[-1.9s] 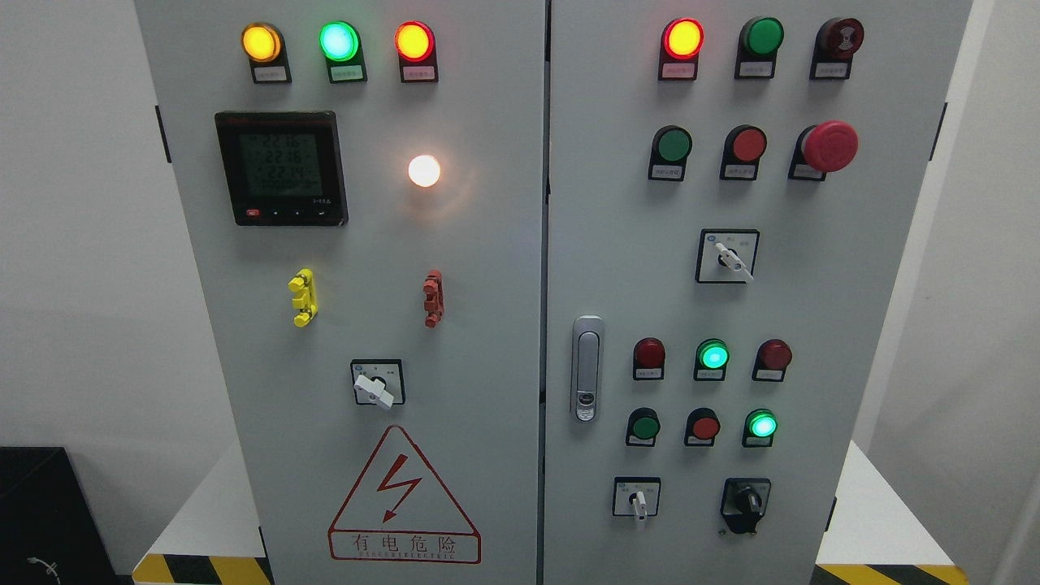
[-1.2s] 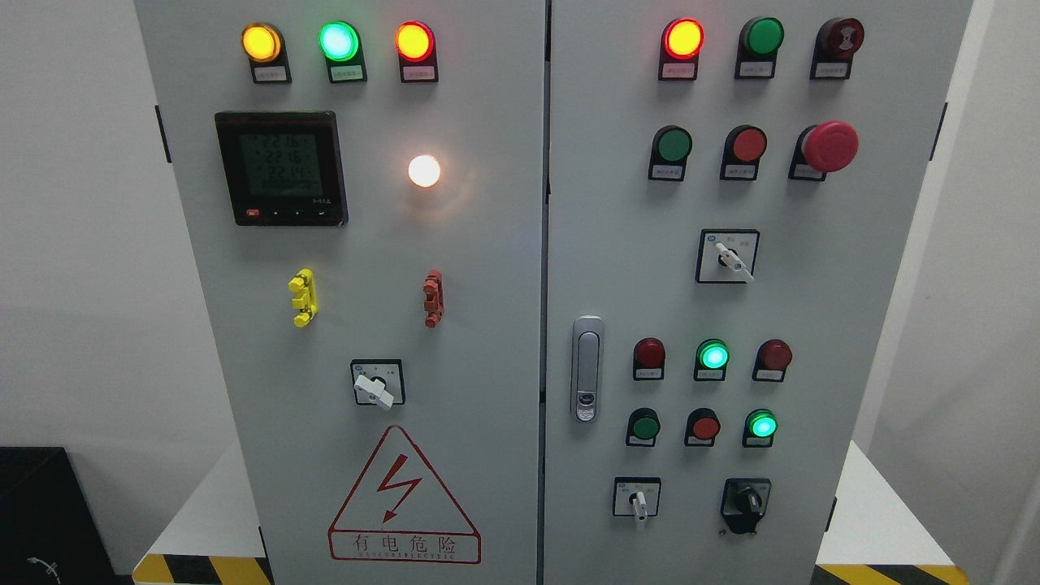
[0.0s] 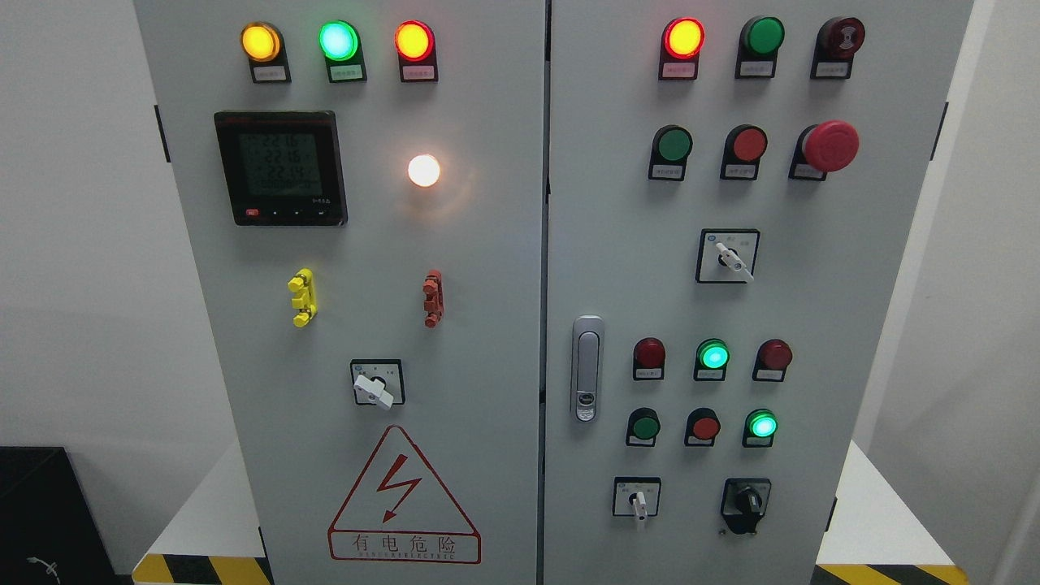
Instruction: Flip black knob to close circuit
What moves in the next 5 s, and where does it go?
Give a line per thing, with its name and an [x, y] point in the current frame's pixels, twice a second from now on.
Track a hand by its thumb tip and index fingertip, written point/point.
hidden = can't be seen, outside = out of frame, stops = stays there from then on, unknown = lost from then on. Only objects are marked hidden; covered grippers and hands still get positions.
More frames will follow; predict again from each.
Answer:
grey robot hand: outside outside outside outside outside outside [724, 549]/[785, 575] [723, 529]/[786, 561] [722, 525]/[783, 556] stops

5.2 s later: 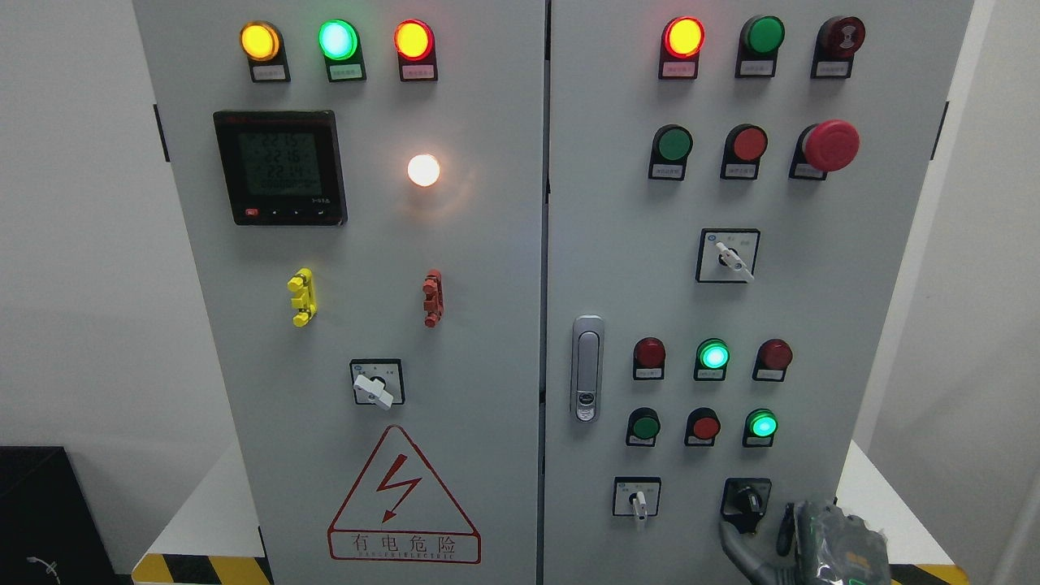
grey robot hand: [723, 522]/[783, 551] [727, 522]/[788, 549] [730, 520]/[793, 547] [733, 517]/[798, 546] [736, 519]/[801, 547] [739, 520]/[804, 547] [742, 520]/[806, 546] [747, 522]/[808, 544] stops

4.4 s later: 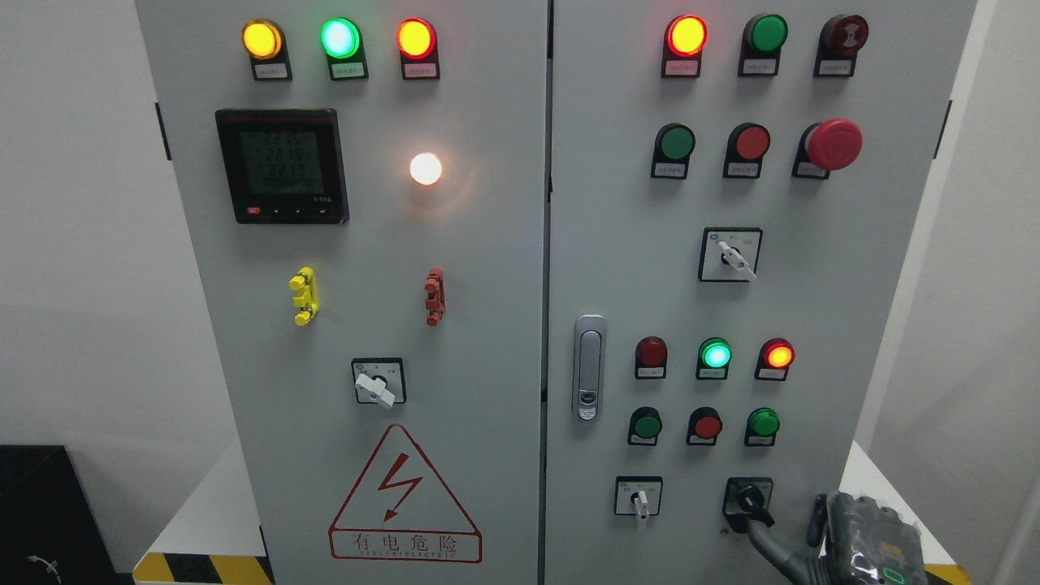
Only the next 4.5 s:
grey robot hand: [752, 522]/[812, 543] [750, 522]/[811, 543] [749, 523]/[810, 544] [745, 523]/[807, 545] [739, 522]/[802, 545] [734, 523]/[796, 547] [729, 529]/[786, 553] [725, 544]/[775, 564] [731, 583]/[756, 579] [735, 583]/[760, 570]

